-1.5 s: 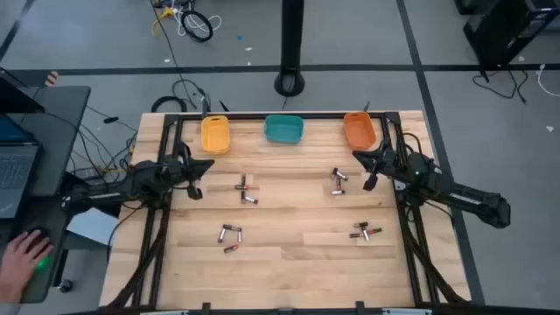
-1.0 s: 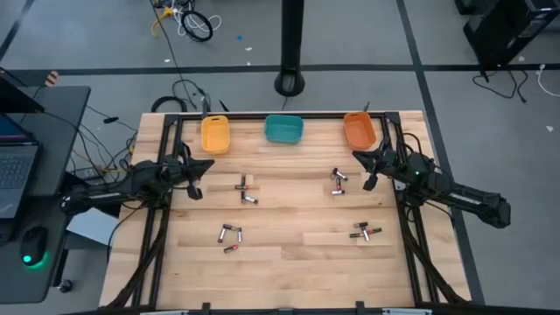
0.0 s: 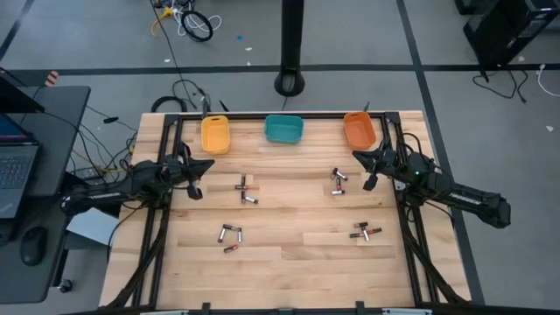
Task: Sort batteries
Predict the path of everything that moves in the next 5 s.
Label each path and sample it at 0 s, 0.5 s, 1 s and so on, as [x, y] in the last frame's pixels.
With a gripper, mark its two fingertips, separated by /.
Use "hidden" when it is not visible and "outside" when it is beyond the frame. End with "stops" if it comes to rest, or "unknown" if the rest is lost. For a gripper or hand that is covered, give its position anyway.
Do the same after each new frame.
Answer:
robot's right gripper: [352, 153]/[353, 152] [352, 153]/[353, 152] [352, 153]/[353, 152] [352, 153]/[353, 152] [352, 153]/[353, 151] [354, 147]/[354, 147] [340, 146]/[340, 146] [333, 159]/[334, 157] [335, 182]/[339, 178] [334, 196]/[339, 186] [333, 201]/[332, 191]

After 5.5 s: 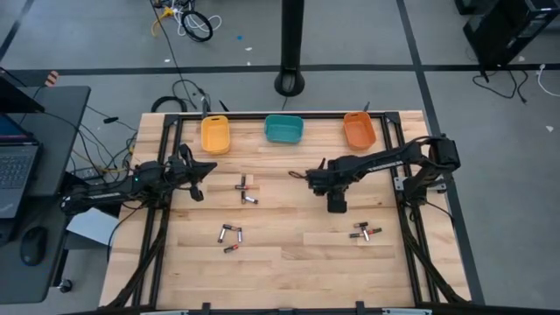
silver and black battery: hidden [342, 177] [342, 177] [342, 177] [342, 177] [342, 177] [342, 177] [347, 177] [354, 179] [361, 182] [367, 184]
robot's right gripper: [332, 195]/[333, 185] [333, 178]/[339, 167] [331, 179]/[338, 165] [332, 179]/[339, 165] [331, 176]/[336, 165] [330, 175]/[334, 167] [330, 174]/[333, 169] [326, 168]/[327, 165] [344, 138]/[346, 136] [353, 123]/[355, 122] [352, 121]/[354, 120]

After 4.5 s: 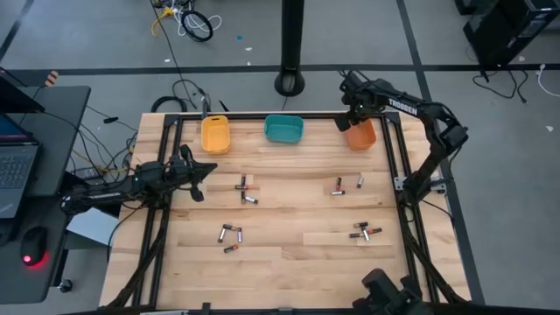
silver and black battery: [361, 182] [367, 184] [373, 187] [378, 189] [384, 191] [389, 193] stops
robot's left gripper: [217, 165]/[218, 166] [218, 166]/[218, 167] [218, 166]/[218, 167] [218, 166]/[218, 167] [218, 166]/[218, 167] [218, 166]/[218, 167] [218, 166]/[218, 167] [218, 168]/[218, 169] [223, 175]/[223, 176] [229, 183]/[229, 184] [242, 184]/[242, 185]
robot's right gripper: [353, 123]/[355, 122] [352, 121]/[354, 120] [353, 120]/[356, 119] [354, 120]/[356, 119] [356, 129]/[358, 128] [354, 133]/[357, 132] [353, 130]/[358, 128] [335, 138]/[335, 138] [323, 172]/[323, 172] [301, 185]/[301, 184] [300, 179]/[300, 178]

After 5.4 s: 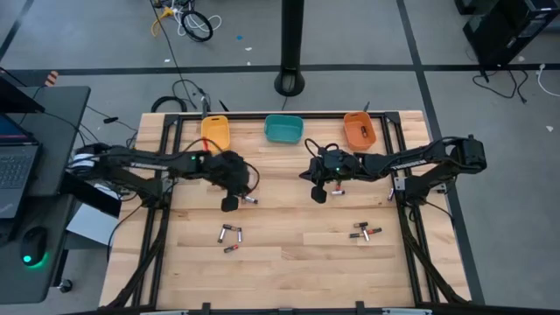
silver and black battery: [251, 199] [251, 199] [251, 199] [251, 199] hidden hidden hidden hidden hidden [218, 136] hidden
robot's left gripper: [251, 191]/[251, 192] [260, 191]/[259, 195] [256, 197]/[254, 206] [257, 197]/[256, 202] [264, 182]/[263, 184] [226, 138]/[227, 140] [212, 129]/[213, 130] [215, 133]/[216, 134] [217, 133]/[220, 136] [225, 121]/[228, 124] [242, 132]/[242, 132]
robot's right gripper: [300, 176]/[300, 176] [305, 174]/[305, 174] [307, 167]/[307, 167] [308, 162]/[309, 162] [309, 162]/[309, 162] [310, 162]/[310, 161] [308, 160]/[309, 160] [309, 160]/[309, 160] [308, 160]/[309, 160] [308, 160]/[308, 159] [315, 175]/[315, 174]

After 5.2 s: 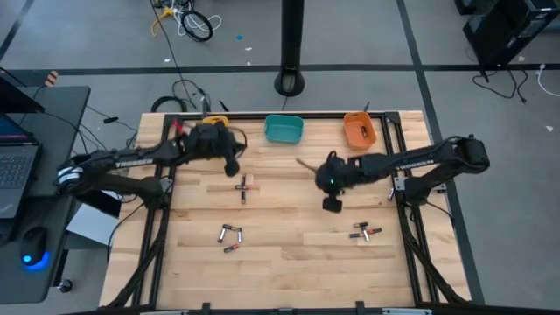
robot's left gripper: [248, 149]/[248, 149] [253, 171]/[253, 172] [254, 177]/[254, 177] stops
robot's right gripper: [322, 191]/[322, 190] [368, 230]/[368, 225] [380, 234]/[380, 226] [381, 234]/[380, 226] [381, 233]/[381, 229] [385, 235]/[385, 232] [322, 172]/[323, 169] [295, 133]/[295, 130] [294, 131]/[294, 129] [296, 136]/[297, 132] [295, 126]/[295, 126]

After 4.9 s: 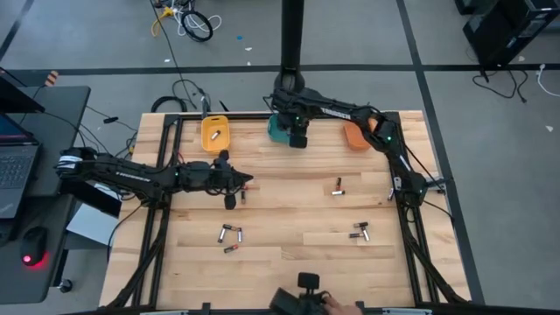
robot's left gripper: [253, 177]/[253, 178] [253, 177]/[253, 177] [252, 178]/[253, 178] [240, 201]/[241, 201] [234, 225]/[234, 225] [227, 227]/[227, 228] [229, 221]/[229, 222] [234, 210]/[234, 210] [232, 214]/[232, 218] [232, 219]/[232, 229] [233, 221]/[232, 231]
robot's right gripper: [298, 132]/[298, 130] [290, 131]/[290, 130] [301, 160]/[301, 160] [295, 186]/[295, 185] [291, 191]/[291, 190] [290, 195]/[290, 195] [284, 190]/[284, 188] [287, 181]/[287, 180] [289, 186]/[289, 184] stops

